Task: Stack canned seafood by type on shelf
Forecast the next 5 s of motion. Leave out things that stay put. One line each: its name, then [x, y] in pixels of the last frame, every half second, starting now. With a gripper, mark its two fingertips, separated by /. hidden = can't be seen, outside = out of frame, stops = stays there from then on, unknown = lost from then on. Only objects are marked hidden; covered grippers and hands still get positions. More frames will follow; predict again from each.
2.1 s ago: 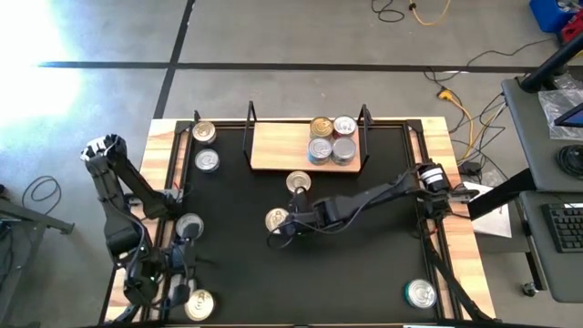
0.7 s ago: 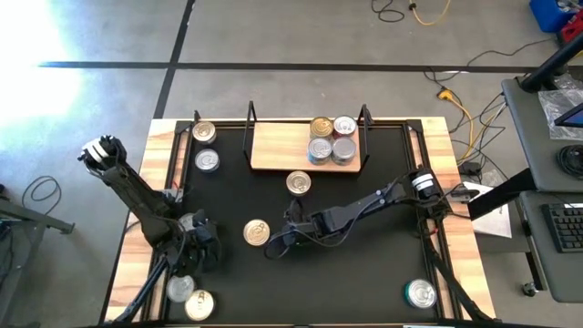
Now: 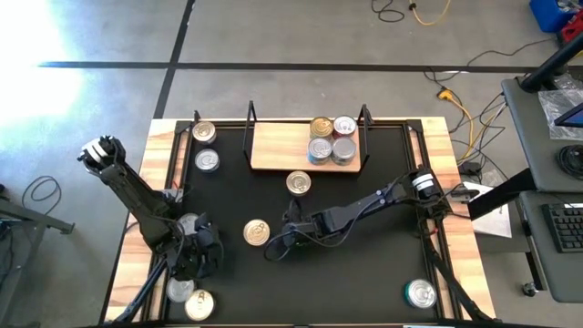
left gripper: [208, 267]/[220, 244] [210, 263]/[221, 240] [214, 262]/[225, 239] [218, 267]/[231, 244] [220, 271]/[233, 248] [217, 269]/[230, 246] [215, 263]/[227, 239] [225, 258]/[236, 231] [236, 253]/[248, 224] [246, 250]/[256, 220] [249, 249]/[259, 222]
right gripper: [281, 221]/[289, 248] [281, 225]/[291, 252] [281, 224]/[289, 250] [279, 222]/[288, 247] [279, 223]/[287, 248] [279, 223]/[287, 248] [276, 219]/[283, 240] [274, 220]/[279, 236] [271, 224]/[275, 234] [267, 228]/[270, 235] [266, 229]/[269, 234]

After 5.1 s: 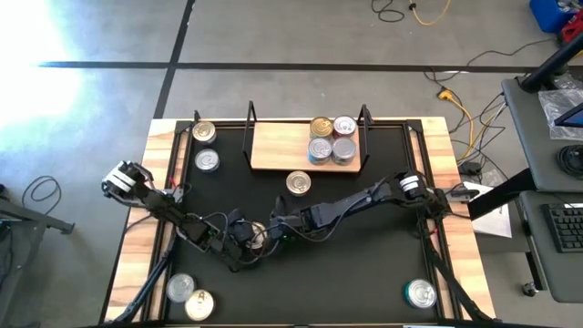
gold-lidded seafood can: [254, 235] [249, 231] [261, 222] [262, 210] [268, 186] [269, 174] [270, 153] [280, 147] [284, 147] [291, 144] [291, 147]
left gripper: [249, 249]/[259, 222] [245, 244]/[254, 219] [258, 236]/[265, 210] [261, 224]/[265, 198] [268, 200]/[270, 174] [270, 188]/[269, 163] [272, 166]/[269, 142] [283, 159]/[278, 136] [287, 159]/[281, 136] [293, 157]/[288, 133] [293, 160]/[289, 136]
right gripper: [266, 229]/[269, 234] [281, 225]/[282, 231] [292, 215]/[293, 221] [294, 228]/[295, 233] [300, 228]/[302, 234] [310, 231]/[312, 236] [320, 238]/[322, 243] [323, 239]/[326, 244] [337, 244]/[340, 250] [343, 240]/[345, 245] [344, 241]/[347, 246]

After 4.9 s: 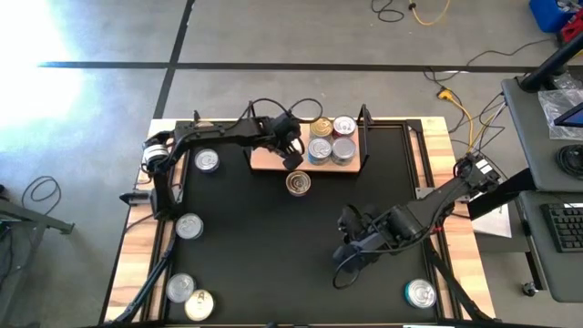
right gripper: [343, 240]/[346, 245] [348, 246]/[351, 251] [355, 239]/[358, 244] [356, 229]/[359, 234] [353, 211]/[355, 217] [356, 193]/[358, 199] [366, 185]/[368, 190] [359, 185]/[361, 190] stops

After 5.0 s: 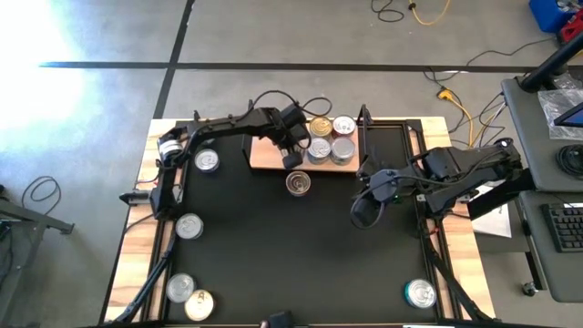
left gripper: [298, 157]/[292, 134] [295, 158]/[291, 134] [294, 157]/[291, 134] [292, 157]/[290, 133] [291, 157]/[290, 133] [290, 155]/[288, 131] [288, 150]/[286, 127] [288, 151]/[285, 127] [289, 152]/[286, 129] stops
right gripper: [359, 184]/[361, 190] [334, 165]/[335, 170] [322, 155]/[322, 161] [309, 145]/[309, 151] [296, 138]/[296, 144] [295, 138]/[295, 144] [291, 138]/[291, 144] stops

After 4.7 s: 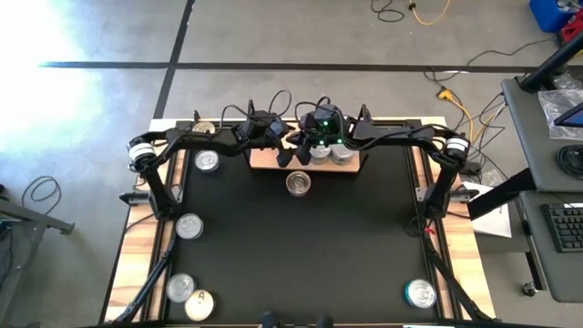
right gripper: [288, 138]/[288, 143] [289, 137]/[289, 147] [290, 137]/[290, 150] [291, 137]/[291, 154] [290, 137]/[290, 157] stops

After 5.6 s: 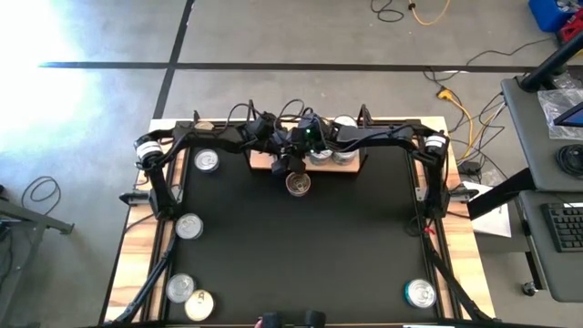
gold-lidded seafood can: [288, 147] [288, 147] [288, 147] [288, 147] [288, 147] [288, 146] [289, 146] [290, 144] [293, 138] [296, 132] [297, 131]
left gripper: [288, 159]/[288, 135] [288, 159]/[288, 135] [288, 159]/[288, 134] [285, 157]/[284, 132] [284, 156]/[282, 131] [286, 157]/[284, 132] [288, 158]/[287, 134] [291, 156]/[289, 133] [295, 150]/[291, 127] [298, 144]/[294, 121] [299, 142]/[294, 120]
right gripper: [288, 138]/[288, 159] [289, 138]/[289, 159] [288, 137]/[288, 158] [293, 135]/[292, 155] [302, 134]/[300, 152] [316, 134]/[315, 151] [331, 135]/[329, 149] [337, 133]/[334, 146] [329, 128]/[326, 141] [320, 123]/[317, 136] [317, 138]/[315, 151]

